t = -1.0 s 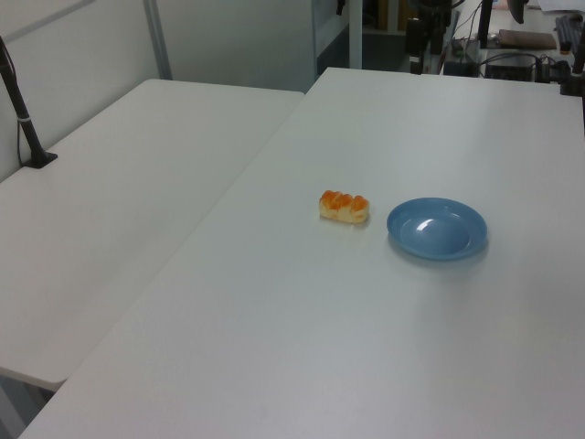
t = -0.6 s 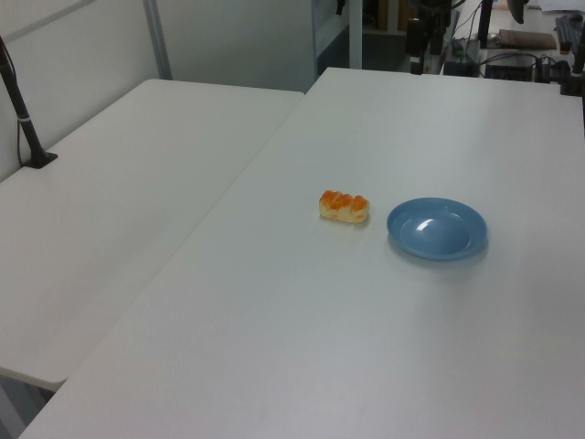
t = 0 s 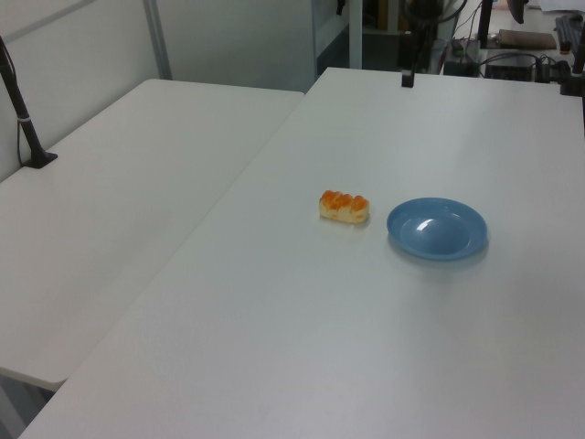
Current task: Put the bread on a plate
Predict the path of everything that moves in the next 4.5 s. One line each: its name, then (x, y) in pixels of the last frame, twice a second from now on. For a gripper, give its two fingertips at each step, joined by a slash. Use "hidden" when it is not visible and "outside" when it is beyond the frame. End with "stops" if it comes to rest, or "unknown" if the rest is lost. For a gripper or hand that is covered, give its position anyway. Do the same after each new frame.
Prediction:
golden bread roll: (344, 207) (344, 207) (344, 207) (343, 205) (353, 184) (403, 186) (441, 217) (436, 225) (433, 227) (431, 228)
gripper: (421, 70)/(406, 89) (386, 124)/(372, 143) (360, 183)/(345, 203) (350, 202)/(338, 218) (341, 187)/(335, 194) (404, 175)/(399, 183) (441, 218)/(438, 229) (434, 224)/(428, 238) (429, 202)/(420, 225) (425, 132)/(413, 153)

